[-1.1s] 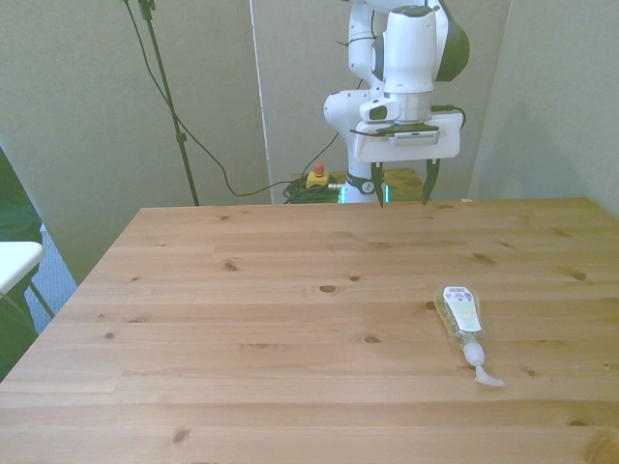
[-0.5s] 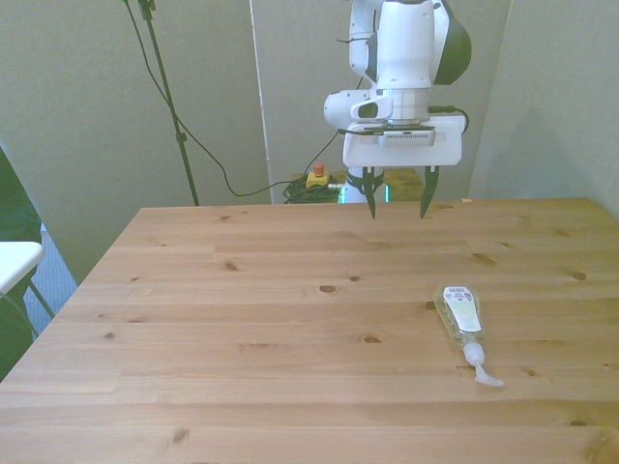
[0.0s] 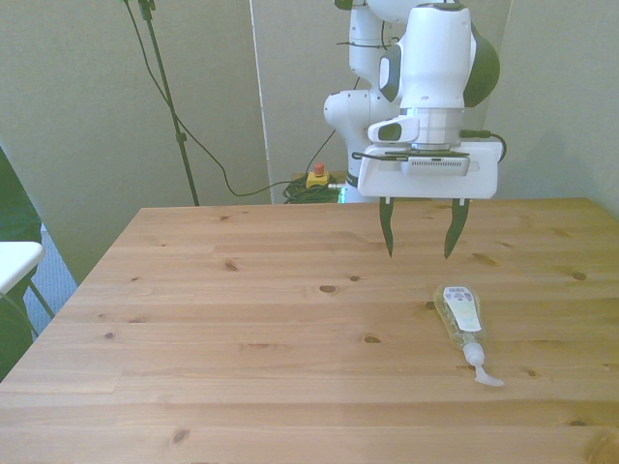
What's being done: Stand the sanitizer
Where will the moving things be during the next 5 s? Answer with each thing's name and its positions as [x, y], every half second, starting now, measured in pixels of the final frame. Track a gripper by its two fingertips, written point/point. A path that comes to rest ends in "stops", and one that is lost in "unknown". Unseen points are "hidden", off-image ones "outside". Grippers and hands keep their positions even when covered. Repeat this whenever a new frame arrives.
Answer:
clear sanitizer pump bottle: [464, 327] [464, 327] [464, 327] [464, 327] [459, 328] [456, 327] [458, 317] [458, 284] [459, 275] [461, 267] [461, 264]
white robot gripper with black fingers: [391, 257]/[446, 259] [417, 312]/[476, 316] [444, 367]/[506, 372] [439, 366]/[496, 372] [444, 368]/[476, 372] [450, 369]/[470, 370] [456, 334]/[479, 335] [456, 261]/[479, 263] [458, 254]/[480, 255] [460, 246]/[481, 246] [454, 239]/[487, 238]

